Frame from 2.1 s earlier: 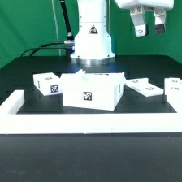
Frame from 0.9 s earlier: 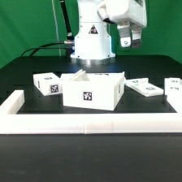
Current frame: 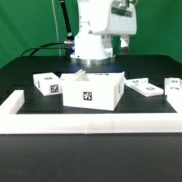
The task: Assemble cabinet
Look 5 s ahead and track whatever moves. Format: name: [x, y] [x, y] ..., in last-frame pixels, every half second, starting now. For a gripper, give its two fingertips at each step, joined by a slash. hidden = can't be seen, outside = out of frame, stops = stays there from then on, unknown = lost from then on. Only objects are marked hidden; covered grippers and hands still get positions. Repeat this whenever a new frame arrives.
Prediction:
white open cabinet body: [94, 90] [94, 90] [94, 90] [94, 90] [94, 90] [94, 90] [93, 90] [93, 89] [98, 91] [109, 94] [120, 98]
gripper: [111, 56]/[123, 55] [99, 62]/[113, 59] [104, 71]/[114, 66] [103, 75]/[113, 70] [106, 83]/[115, 76] [108, 87]/[116, 80] [110, 84]/[113, 82] [111, 84]/[112, 83] [110, 85]/[110, 85] [115, 88]/[115, 87] [121, 90]/[121, 90]

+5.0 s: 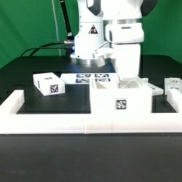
white open cabinet body: [120, 98] [144, 102] [151, 102] stops
gripper: [121, 90]/[121, 90] [144, 94]/[144, 94] [153, 94]/[152, 94] [155, 93]/[151, 89] [150, 72]/[146, 69] [170, 72]/[170, 68] [162, 78]/[164, 73] [170, 82]/[171, 76] [175, 86]/[175, 79] [175, 84]/[175, 82] [175, 83]/[175, 82]

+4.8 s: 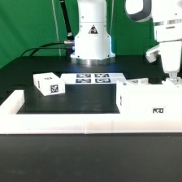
white cabinet door with handle: [175, 86] [171, 82] [151, 73] [151, 74] [151, 76] [152, 76] [152, 76] [153, 77] [155, 77] [155, 79] [155, 79]
gripper: [175, 83]/[175, 82] [171, 77]/[171, 77] [149, 70]/[149, 69] [150, 71]/[150, 71] [150, 73]/[150, 72] [151, 72]/[151, 72] [151, 73]/[150, 72] [153, 74]/[153, 73] [153, 74]/[153, 73] [154, 77]/[153, 76] [154, 77]/[153, 76]

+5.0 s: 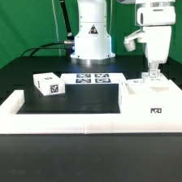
white cabinet door with handle: [155, 79] [155, 79] [155, 79] [156, 78] [158, 83] [157, 84] [158, 85] [159, 87] [159, 89] stops
gripper: [154, 77]/[153, 76] [154, 77]/[153, 76] [154, 76]/[154, 76] [155, 75]/[154, 75] [158, 80]/[157, 79] [156, 81]/[155, 80] [157, 82]/[157, 81] [158, 84]/[157, 83] [158, 88]/[158, 87] [160, 87]/[159, 86] [163, 82]/[160, 73]

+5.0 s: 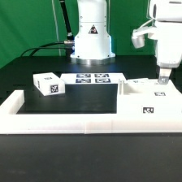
white cabinet door with handle: [144, 86] [144, 86] [144, 86] [144, 86] [144, 86] [144, 86] [144, 86] [144, 86] [144, 86] [142, 86] [140, 84]
gripper: [163, 82]/[160, 73] [153, 66]/[149, 58] [152, 68]/[147, 59] [156, 69]/[147, 63] [158, 71]/[147, 63] [153, 73]/[134, 66] [152, 74]/[133, 67] [152, 80]/[134, 72] [150, 88]/[133, 78] [145, 86]/[136, 81] [141, 83]/[139, 82]

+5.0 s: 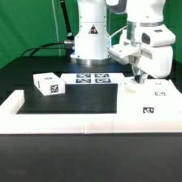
white cabinet door with handle: [140, 84] [137, 80] [134, 76] [131, 72] [123, 72] [130, 72] [130, 72] [131, 73] [133, 75] stops
gripper: [141, 83]/[139, 82] [139, 79]/[137, 78] [131, 68]/[130, 67] [130, 69]/[129, 68] [121, 68]/[121, 67] [127, 69]/[127, 69] [128, 69]/[128, 68] [130, 69]/[130, 69] [130, 72]/[130, 72] [131, 73]/[131, 72] [129, 72]/[128, 72]

